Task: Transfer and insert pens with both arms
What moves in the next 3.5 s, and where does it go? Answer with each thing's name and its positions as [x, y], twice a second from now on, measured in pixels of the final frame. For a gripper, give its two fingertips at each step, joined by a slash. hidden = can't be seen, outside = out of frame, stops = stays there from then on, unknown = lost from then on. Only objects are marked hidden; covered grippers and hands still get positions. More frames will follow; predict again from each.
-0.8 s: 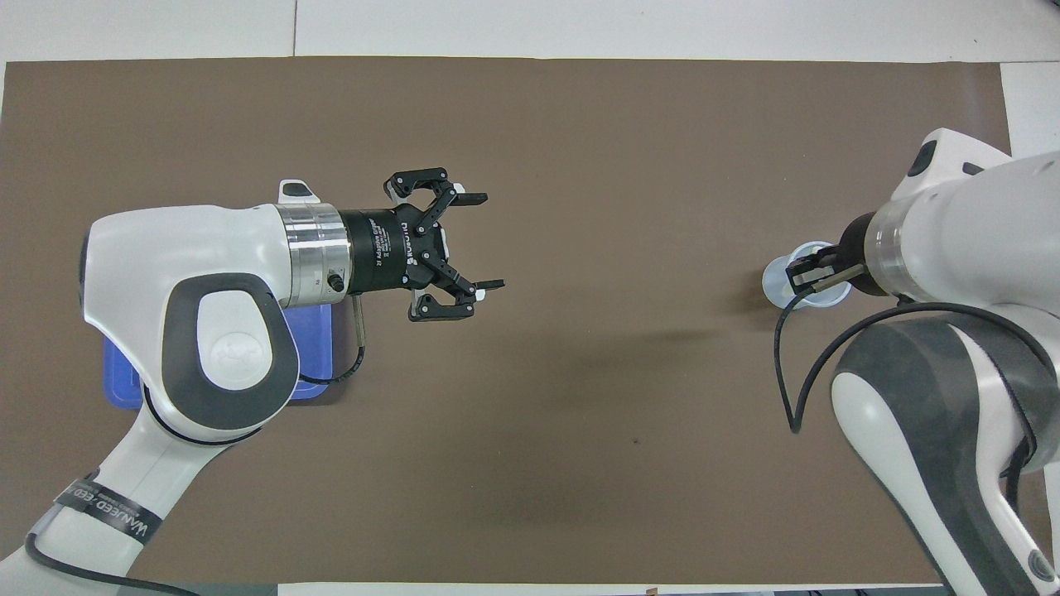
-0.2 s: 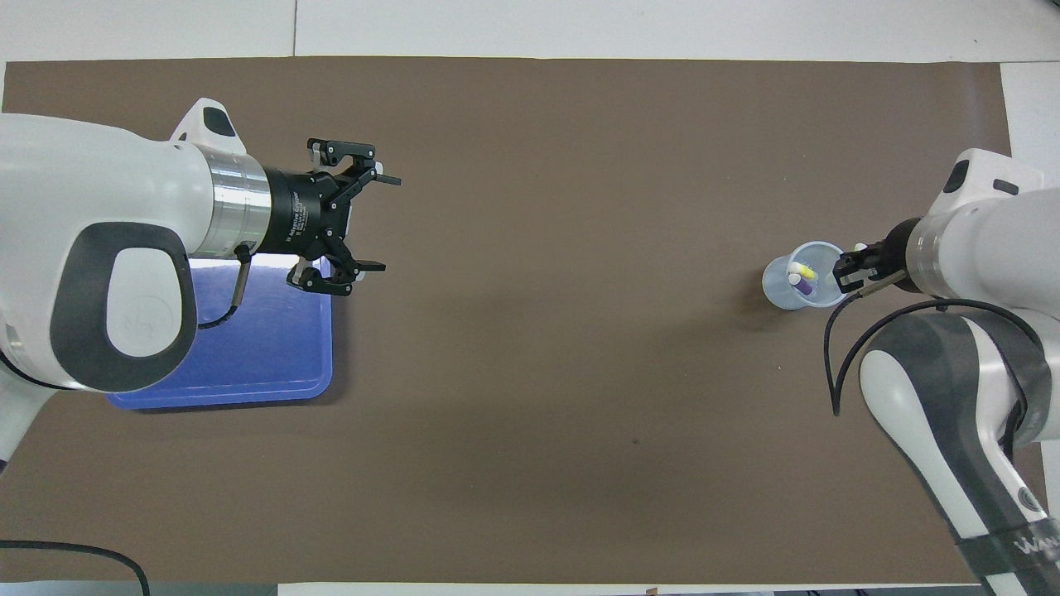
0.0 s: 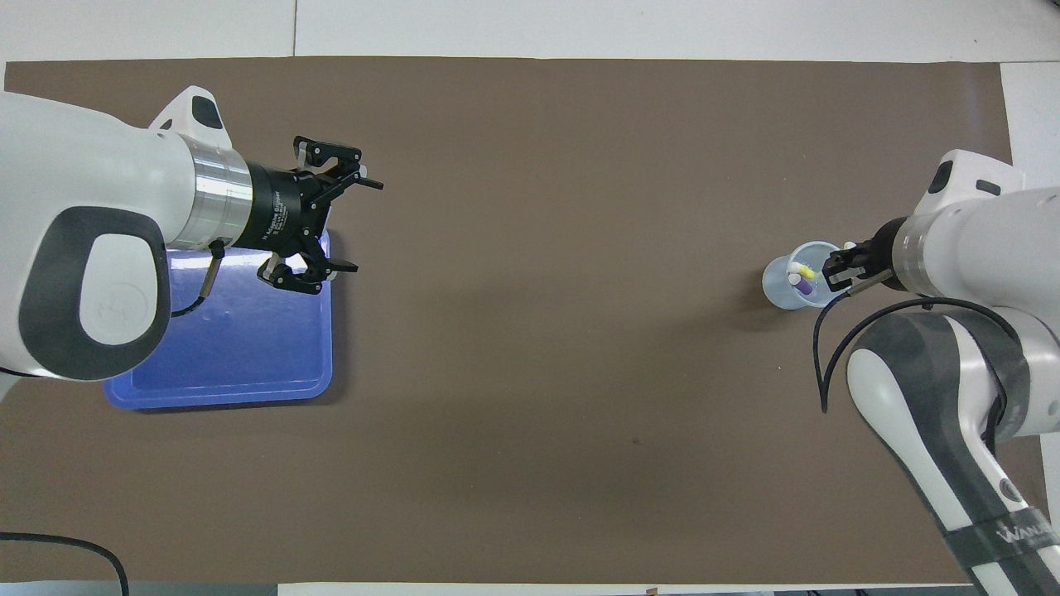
green pen with white cap: [840, 265] [811, 280] [806, 287] stops
robot's left gripper: [373, 185]/[351, 261] [258, 227]/[194, 275] [147, 286]/[50, 291] [130, 306]/[31, 299] [146, 291]/[52, 284] [156, 284]/[64, 280] [148, 281]/[55, 278] [146, 281]/[52, 278]
robot's right gripper: [851, 252]/[838, 258] [855, 261]/[822, 276] [906, 239]/[834, 266] [946, 251]/[861, 258] [929, 259]/[843, 255] [934, 259]/[847, 255] [932, 261]/[845, 257] [952, 259]/[863, 257]

